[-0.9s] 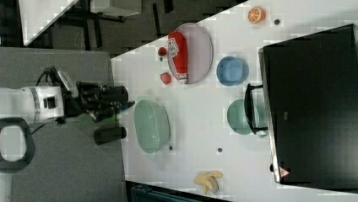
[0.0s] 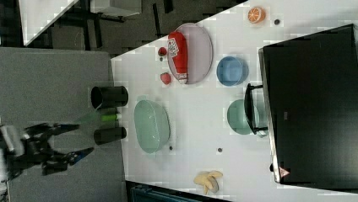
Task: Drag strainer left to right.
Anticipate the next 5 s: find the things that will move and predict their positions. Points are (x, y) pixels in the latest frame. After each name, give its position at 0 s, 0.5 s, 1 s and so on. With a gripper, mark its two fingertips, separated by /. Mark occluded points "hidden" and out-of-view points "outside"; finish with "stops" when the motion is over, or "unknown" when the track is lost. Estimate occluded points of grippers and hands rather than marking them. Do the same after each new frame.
green oval strainer: (152, 126) (152, 126) (152, 126) (152, 126) (154, 126) (155, 126) (158, 124) (163, 121) (170, 118) (184, 116) (194, 116)
robot gripper: (80, 126)/(94, 148) (96, 126)/(107, 147) (113, 125)/(120, 146) (127, 122)/(133, 143) (140, 118)/(146, 139) (153, 114)/(159, 135) (162, 112)/(167, 133) (167, 111)/(171, 134) (176, 109)/(179, 134) (191, 108)/(195, 134) (204, 106)/(208, 133)

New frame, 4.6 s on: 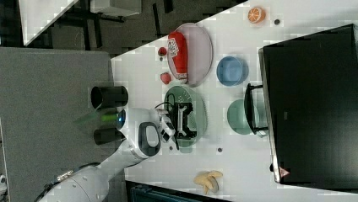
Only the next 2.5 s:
green oval strainer: (185, 116) (195, 116) (204, 116) stops
robot gripper: (193, 108)/(197, 134) (205, 106)/(209, 133) (217, 104)/(221, 132) (181, 107)/(189, 135) (130, 113)/(142, 140) (97, 117)/(112, 143)

